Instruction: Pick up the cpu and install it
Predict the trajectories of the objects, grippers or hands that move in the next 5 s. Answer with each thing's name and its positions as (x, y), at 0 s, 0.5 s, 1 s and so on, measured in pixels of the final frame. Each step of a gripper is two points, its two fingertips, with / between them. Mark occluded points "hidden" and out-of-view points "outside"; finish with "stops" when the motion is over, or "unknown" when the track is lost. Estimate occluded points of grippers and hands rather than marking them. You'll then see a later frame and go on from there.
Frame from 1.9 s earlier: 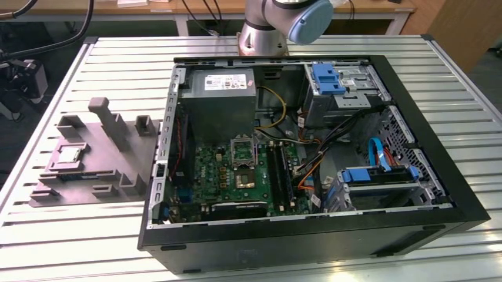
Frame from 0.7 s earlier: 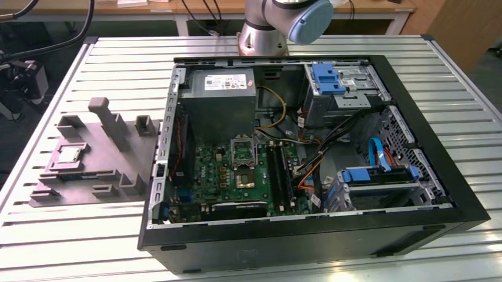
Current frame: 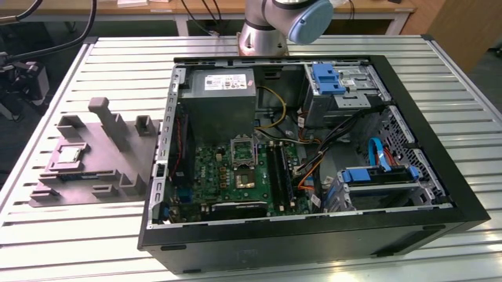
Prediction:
gripper: (45, 117)/(22, 117) (45, 117)/(22, 118) (46, 118)/(23, 119) (46, 119)/(24, 120) (47, 120)/(24, 121) (47, 121)/(25, 122) (49, 122)/(26, 123) (49, 122)/(27, 123) (50, 123)/(28, 124) (53, 124)/(27, 125) (56, 127)/(30, 128)

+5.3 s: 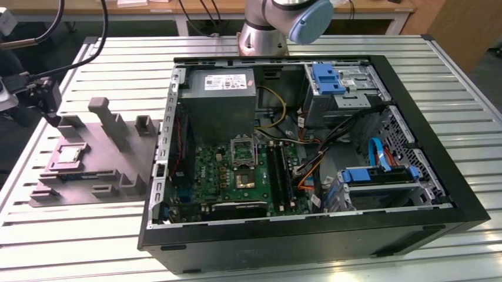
gripper: (57, 128)/(32, 129) (59, 130)/(34, 131) (60, 130)/(34, 131) (61, 129)/(32, 131) (63, 133)/(34, 134) (65, 137)/(36, 139) (69, 142)/(41, 144) (72, 145)/(44, 147) (74, 148)/(46, 150) (76, 150)/(49, 152) (77, 151)/(50, 153)

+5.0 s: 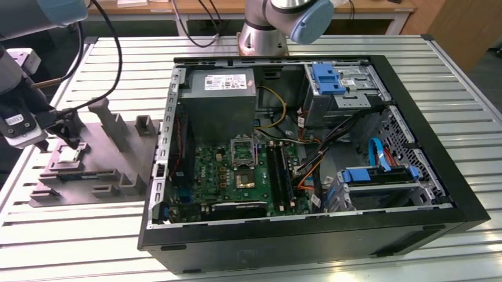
gripper: (77, 151)/(50, 153) (78, 152)/(51, 154) (79, 153)/(52, 155) (79, 153)/(52, 155) (79, 153)/(52, 155) (80, 155)/(54, 157) (82, 156)/(55, 158) stops

